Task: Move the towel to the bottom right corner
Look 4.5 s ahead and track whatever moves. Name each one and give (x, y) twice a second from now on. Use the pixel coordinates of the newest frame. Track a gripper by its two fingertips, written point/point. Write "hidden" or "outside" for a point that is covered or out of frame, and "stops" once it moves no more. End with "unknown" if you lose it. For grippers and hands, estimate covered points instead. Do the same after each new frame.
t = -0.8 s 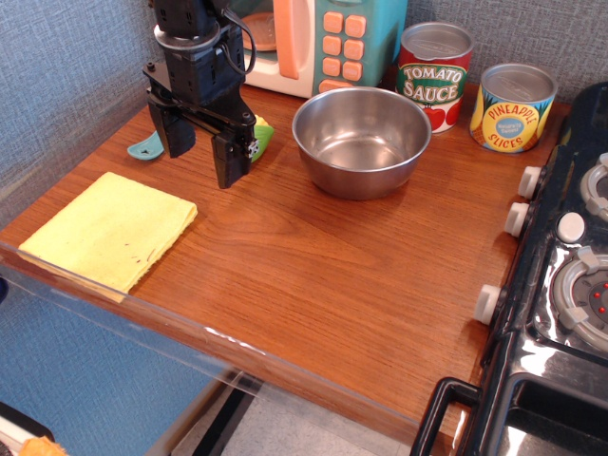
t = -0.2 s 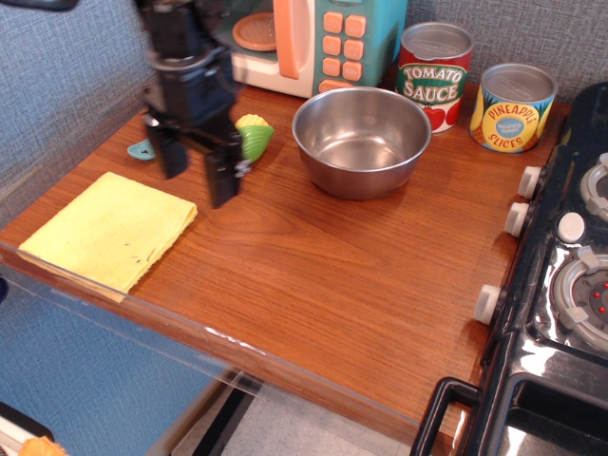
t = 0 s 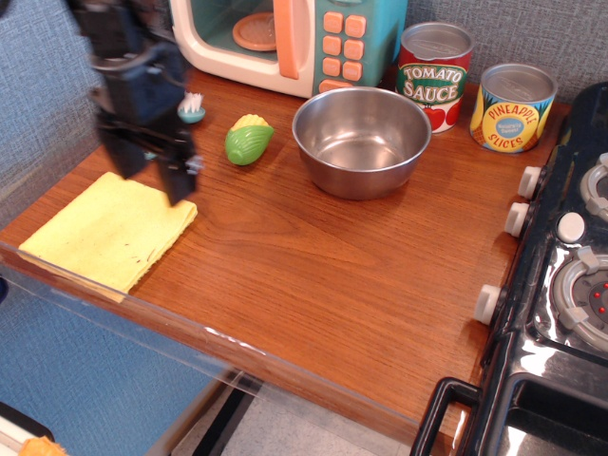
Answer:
yellow towel: (110, 233) (110, 233) (110, 233) (110, 233) (149, 234) (272, 263) (378, 316) (377, 321) stops
black robot gripper: (130, 175)/(178, 202) (99, 200)/(146, 228) (81, 222)/(128, 248) (82, 229)/(129, 253) (120, 228)/(169, 254) (241, 250)/(291, 286) (343, 303)/(404, 346) (337, 258)/(401, 301) (314, 219)/(384, 263) (295, 210)/(368, 249)

